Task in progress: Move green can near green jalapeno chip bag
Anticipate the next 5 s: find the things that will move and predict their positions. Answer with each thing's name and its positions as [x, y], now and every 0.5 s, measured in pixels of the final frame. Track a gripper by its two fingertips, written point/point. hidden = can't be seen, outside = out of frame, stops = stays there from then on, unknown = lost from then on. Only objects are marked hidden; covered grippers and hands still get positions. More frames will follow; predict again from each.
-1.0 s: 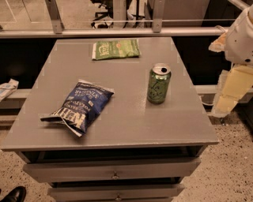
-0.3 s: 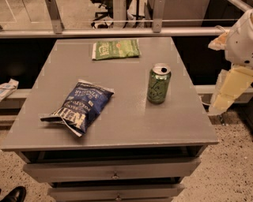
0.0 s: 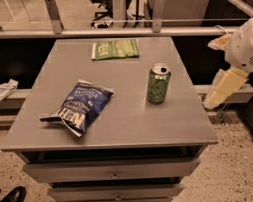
green soda can: [159, 84] [159, 84] [159, 84] [159, 84] [159, 84] [157, 79] [160, 71] [167, 59] [165, 58] [160, 47] [157, 38]
robot gripper: [206, 106]/[208, 45] [193, 97]/[203, 46] [182, 94]/[197, 50] [163, 101]/[177, 64] [152, 104]/[165, 69] [147, 95]/[160, 68] [151, 81]/[160, 62] [156, 69]/[166, 50] [155, 68]/[164, 49] [150, 55]/[159, 40] [148, 46]/[157, 33]

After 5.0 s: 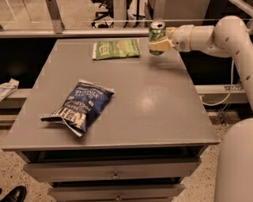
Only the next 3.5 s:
green soda can: [157, 38] [157, 37] [155, 39] [152, 40] [150, 41] stops
robot gripper: [148, 46]/[157, 33] [148, 45]/[157, 32] [146, 45]/[155, 34] [143, 46]/[152, 36] [141, 48]/[152, 35] [142, 52]/[157, 34] [159, 54]/[176, 31] [173, 54]/[190, 27]

